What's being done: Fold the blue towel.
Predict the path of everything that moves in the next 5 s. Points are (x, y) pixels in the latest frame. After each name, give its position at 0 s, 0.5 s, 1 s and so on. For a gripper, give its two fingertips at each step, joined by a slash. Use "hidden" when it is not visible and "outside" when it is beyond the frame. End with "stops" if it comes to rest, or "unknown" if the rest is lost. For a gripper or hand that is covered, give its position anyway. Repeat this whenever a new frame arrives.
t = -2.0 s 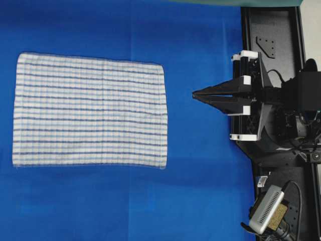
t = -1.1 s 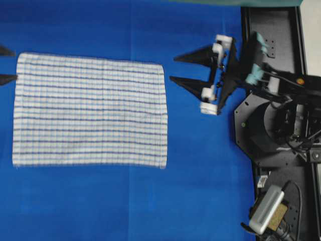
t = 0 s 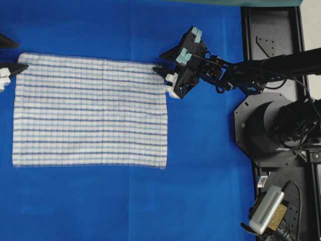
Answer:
blue and white striped towel: (89, 110) (89, 110) (90, 110) (90, 117) (90, 128) (89, 136) stops
robot's left gripper: (80, 55)/(91, 77) (89, 67)/(90, 70) (90, 69)/(91, 72) (92, 79)/(93, 82) (90, 117)/(91, 120) (87, 142)/(87, 146) (86, 152)/(85, 155) (89, 154)/(89, 158) (86, 131)/(84, 157) (87, 99)/(90, 122) (90, 107)/(93, 128)
robot's right gripper: (211, 67)/(222, 51) (213, 62)/(215, 58) (214, 62)/(216, 58) (215, 70)/(217, 66) (218, 107)/(220, 103) (218, 137)/(219, 132) (214, 150)/(215, 145) (215, 158)/(217, 146) (218, 146)/(222, 122) (217, 117)/(226, 96) (213, 121)/(222, 101)

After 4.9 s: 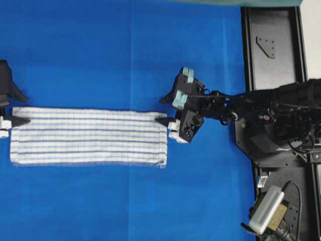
blue and white striped towel: (88, 137) (88, 137) (89, 131) (89, 126) (88, 117) (92, 105) (97, 94) (111, 85) (130, 84) (122, 87) (106, 89)
robot's left gripper: (90, 106)/(93, 128) (92, 118)/(92, 121) (88, 118)/(88, 121) (92, 123)/(92, 126) (93, 136)/(93, 140) (117, 158)/(116, 162) (151, 166)/(151, 169) (178, 156)/(178, 159) (197, 153)/(197, 157) (182, 152)/(182, 155) (158, 149)/(159, 152)
robot's right gripper: (213, 121)/(222, 100) (215, 118)/(217, 114) (215, 117)/(216, 113) (222, 119)/(222, 115) (214, 92)/(215, 88) (192, 37)/(194, 33) (162, 13)/(164, 9) (165, 5)/(167, 1) (185, 4)/outside (183, 7)/(185, 3) (157, 11)/(159, 7)

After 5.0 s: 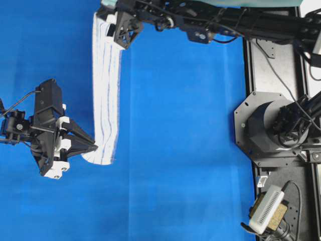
blue and white striped towel: (106, 89) (100, 91) (92, 93) (91, 93) (91, 93) (91, 93) (91, 93) (91, 93) (91, 93) (91, 93) (91, 97)
robot's left gripper: (158, 149)/(158, 152) (155, 149)/(157, 164) (128, 143)/(131, 164) (116, 106)/(119, 129) (109, 69)/(114, 92) (103, 70)/(108, 93) (109, 34)/(119, 55) (127, 16)/(138, 33) (133, 26)/(139, 36) (137, 32)/(139, 35) (132, 39)/(133, 42)
robot's right gripper: (157, 11)/(159, 7) (152, 21)/(156, 11) (150, 29)/(161, 4) (177, 32)/(189, 7) (202, 63)/(213, 38) (205, 79)/(215, 53) (191, 41)/(205, 19) (174, 34)/(189, 14) (172, 34)/(181, 23) (174, 33)/(177, 29) (172, 38)/(174, 34)

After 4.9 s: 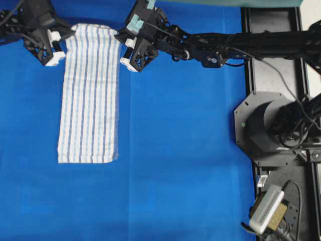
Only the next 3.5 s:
blue and white striped towel: (91, 94) (90, 110) (89, 121) (88, 123) (88, 125) (88, 127) stops
robot's left gripper: (133, 36)/(134, 39) (130, 74)/(131, 78) (129, 131)/(129, 134) (128, 151)/(127, 155) (128, 153)/(128, 157) (127, 140)/(123, 170) (101, 133)/(95, 161) (62, 119)/(54, 149)
robot's right gripper: (173, 34)/(175, 30) (171, 67)/(174, 62) (170, 113)/(172, 108) (170, 132)/(171, 127) (169, 137)/(171, 132) (169, 149)/(174, 123) (207, 139)/(207, 110) (238, 137)/(234, 106)

